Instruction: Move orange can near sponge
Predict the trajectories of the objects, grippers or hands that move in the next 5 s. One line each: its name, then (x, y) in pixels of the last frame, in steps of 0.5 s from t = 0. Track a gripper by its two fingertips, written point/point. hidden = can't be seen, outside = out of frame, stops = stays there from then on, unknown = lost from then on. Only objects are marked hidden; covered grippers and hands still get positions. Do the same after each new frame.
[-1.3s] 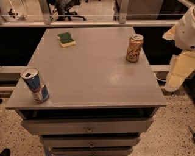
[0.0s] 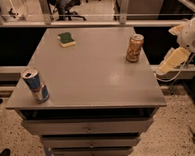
orange can: (135, 48) (135, 48) (135, 48) (134, 48) (134, 48) (133, 45) (134, 41) (128, 39) (103, 37) (83, 33) (73, 32)
robot gripper: (158, 73)/(169, 31) (147, 65)/(161, 30) (135, 58)/(153, 29) (129, 54)/(141, 35) (124, 49)/(130, 41) (124, 46)/(129, 38) (125, 42)/(130, 34) (119, 39)/(124, 32) (94, 37)/(100, 30) (75, 34)/(81, 27) (65, 34)/(71, 26)

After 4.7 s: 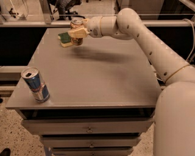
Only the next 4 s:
robot gripper: (69, 33)/(75, 26) (67, 34)/(73, 26) (73, 34)/(78, 26) (72, 34)/(78, 27) (71, 35)/(77, 28) (70, 35)/(76, 27) (72, 39)/(82, 24) (80, 40)/(95, 20) (98, 34)/(115, 14)

